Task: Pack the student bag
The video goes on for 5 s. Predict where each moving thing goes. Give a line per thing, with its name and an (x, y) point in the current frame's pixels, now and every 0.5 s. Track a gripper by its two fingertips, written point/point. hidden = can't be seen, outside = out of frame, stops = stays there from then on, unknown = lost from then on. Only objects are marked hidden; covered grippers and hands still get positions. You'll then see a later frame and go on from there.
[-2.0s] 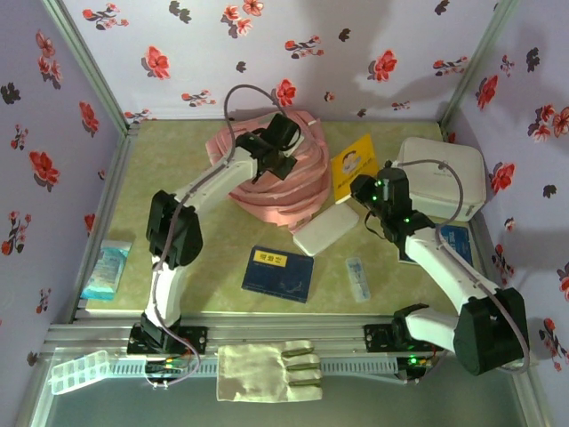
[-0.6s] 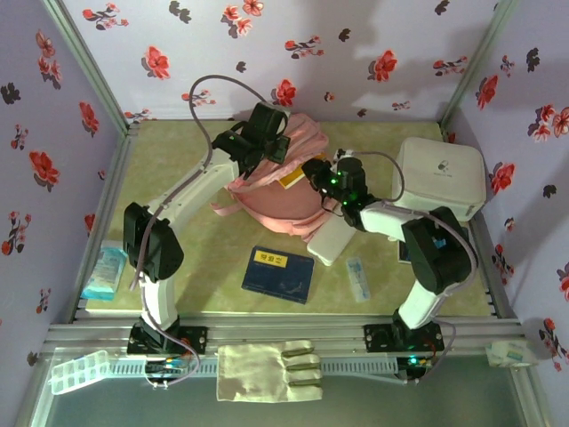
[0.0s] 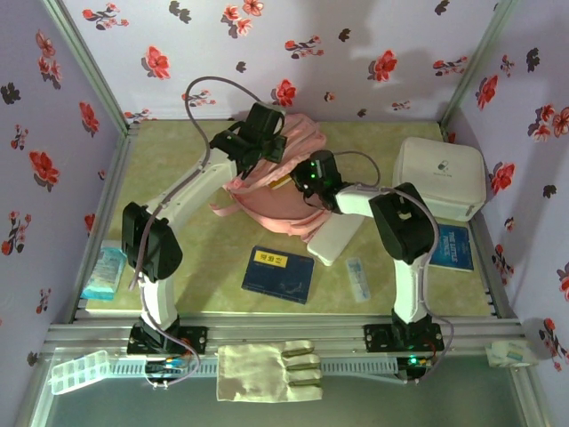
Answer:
pink backpack: (276, 175) (263, 174) (249, 173) (241, 172) stops
navy book with yellow label: (278, 274) (278, 274) (278, 274) (278, 274) (278, 274) (278, 274) (280, 272) (283, 267) (285, 264) stops
robot's left gripper: (271, 142)/(272, 142) (260, 145)/(261, 146) (230, 155)/(232, 155) (193, 183)/(224, 175) (173, 203)/(202, 190) (177, 207)/(205, 192) (182, 208)/(209, 193) (216, 230)/(241, 217) (242, 260)/(260, 246) (251, 258)/(261, 249) (253, 259)/(262, 250)
robot's right gripper: (288, 169)/(291, 174) (291, 171)/(297, 182) (315, 177)/(327, 188) (311, 201)/(333, 204) (272, 248)/(291, 237) (269, 252)/(289, 242) (283, 241)/(302, 235) (284, 236)/(299, 234) (288, 241)/(298, 240) stops

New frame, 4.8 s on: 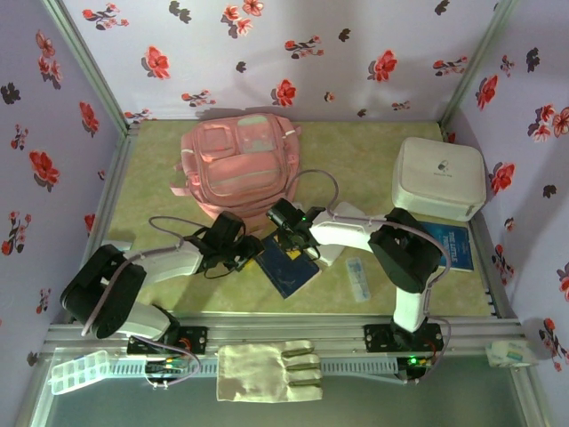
navy book with yellow label: (285, 264) (287, 262) (288, 259) (287, 238) (276, 196) (257, 167) (246, 150) (247, 152) (260, 158) (291, 167) (321, 175)
robot's left gripper: (253, 258)/(262, 250) (258, 255)/(266, 247) (264, 247)/(269, 242) (273, 230)/(274, 229) (244, 175)/(246, 174) (221, 148)/(222, 146) (222, 149)/(222, 148) (223, 148)/(223, 146) (223, 160)/(223, 154) (207, 185)/(227, 169) (218, 169)/(247, 178)
robot's right gripper: (289, 241)/(297, 240) (289, 241)/(297, 240) (288, 240)/(296, 239) (290, 224)/(306, 225) (305, 177)/(330, 187) (280, 168)/(293, 184) (270, 165)/(277, 183) (264, 161)/(267, 176) (265, 165)/(265, 167) (298, 170)/(299, 172) (333, 179)/(334, 181)

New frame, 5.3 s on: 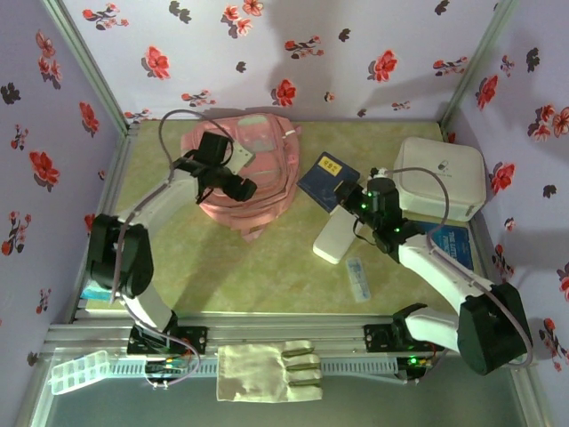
pink backpack: (241, 172) (241, 172) (243, 174) (246, 179) (250, 185) (250, 185) (250, 185) (250, 184) (244, 186) (235, 189) (231, 190)
navy book with yellow label: (329, 182) (331, 183) (331, 185) (328, 187) (310, 192) (284, 187) (268, 175) (254, 172) (246, 173) hidden hidden
robot's left gripper: (232, 174)/(251, 188) (240, 179)/(250, 191) (245, 184)/(247, 186) (242, 157)/(244, 158) (243, 151)/(244, 152) (243, 151)/(245, 151) (244, 148)/(246, 149) (244, 147)/(245, 147) (237, 149)/(238, 149) (205, 173)/(234, 177) (201, 179)/(233, 179)
robot's right gripper: (340, 186)/(341, 188) (342, 187)/(343, 189) (342, 189)/(344, 191) (342, 190)/(344, 192) (322, 196)/(324, 197) (296, 185)/(297, 187) (274, 177)/(276, 181) (255, 173)/(261, 182) (267, 177)/(276, 188) (324, 185)/(342, 198) (387, 199)/(407, 218)

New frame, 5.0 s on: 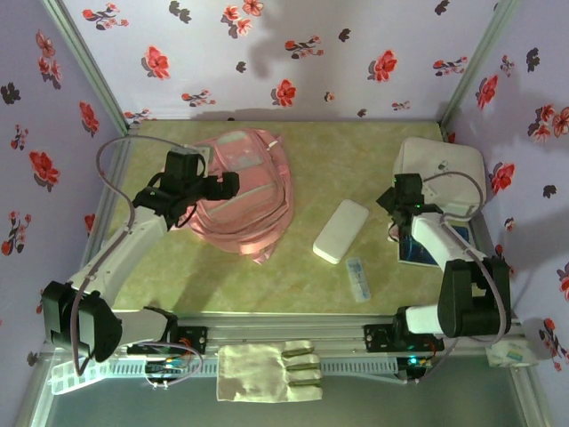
blue Little Prince book: (436, 246) (435, 246) (420, 247) (395, 250) (394, 249) (394, 249) (393, 247) (392, 245) (391, 243) (392, 239) (398, 228)
white pencil case: (340, 231) (340, 231) (340, 231) (331, 231) stops
small pink glue stick: (393, 231) (392, 231) (378, 232) (351, 236) stops
robot's left gripper: (201, 178)/(232, 178) (202, 179)/(234, 179) (210, 179)/(240, 178) (228, 177)/(257, 178) (257, 180)/(285, 184) (288, 181)/(314, 188) (333, 193)/(353, 203) (362, 223)/(372, 230) (363, 229)/(367, 232) (363, 229)/(366, 232) (362, 222)/(370, 230)
robot's right gripper: (389, 200)/(408, 220) (395, 217)/(410, 239) (379, 224)/(392, 246) (354, 232)/(370, 252) (385, 241)/(400, 264) (386, 252)/(398, 272) (390, 257)/(398, 272) (390, 257)/(398, 272) (390, 254)/(395, 264) (391, 248)/(394, 255) (397, 241)/(397, 243)

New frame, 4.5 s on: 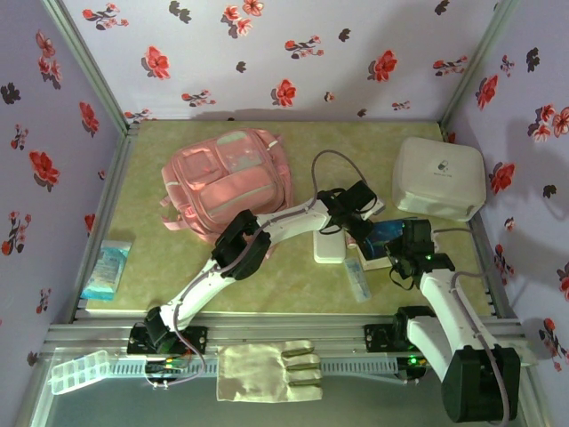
blue Little Prince book: (391, 240) (397, 229) (403, 218) (388, 201) (339, 178) (315, 168) (309, 169) (296, 168) (264, 152) (257, 132) (258, 130)
robot's left gripper: (363, 229)/(366, 232) (362, 223)/(370, 231) (344, 179)/(360, 188) (296, 167)/(320, 171) (286, 167)/(310, 165) (292, 164)/(310, 160) (296, 158)/(303, 156) (286, 155)/(288, 155) (247, 144)/(248, 143) (242, 126)/(242, 124) (242, 126)/(243, 125)
robot's right gripper: (391, 248)/(394, 255) (396, 242)/(397, 244) (406, 231)/(407, 232) (398, 205)/(398, 205) (346, 184)/(346, 185) (326, 176)/(326, 177) (325, 178)/(326, 179) (325, 176)/(338, 185) (308, 172)/(320, 187) (275, 157)/(279, 178) (273, 145)/(272, 158)

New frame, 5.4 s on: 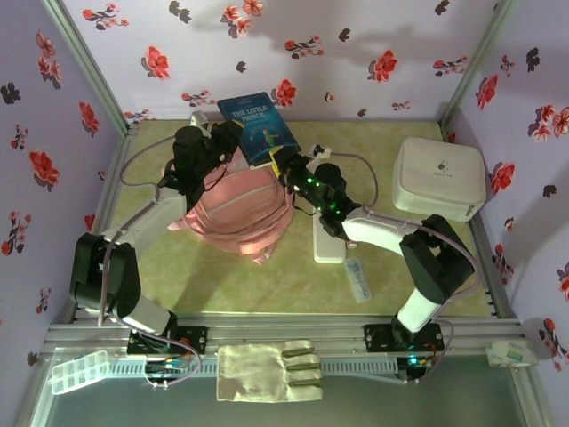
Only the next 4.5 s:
blue Little Prince book: (259, 130) (280, 151) (325, 162) (337, 172) (339, 172) (340, 173) (336, 178) (290, 192) (274, 188) (259, 184)
robot's left gripper: (241, 126)/(242, 125) (229, 155)/(239, 142) (221, 189)/(250, 188) (240, 196)/(265, 210) (235, 201)/(253, 215) (244, 203)/(247, 206) (235, 172)/(235, 172) (228, 151)/(228, 151) (231, 150)/(231, 150) (235, 152)/(235, 152)
robot's right gripper: (272, 151)/(273, 157) (290, 165)/(291, 167) (330, 178)/(331, 180) (340, 187)/(342, 188) (342, 187)/(344, 189) (343, 187)/(345, 189) (343, 191)/(345, 193) (305, 202)/(307, 203) (273, 192)/(275, 194) (266, 183)/(268, 185)

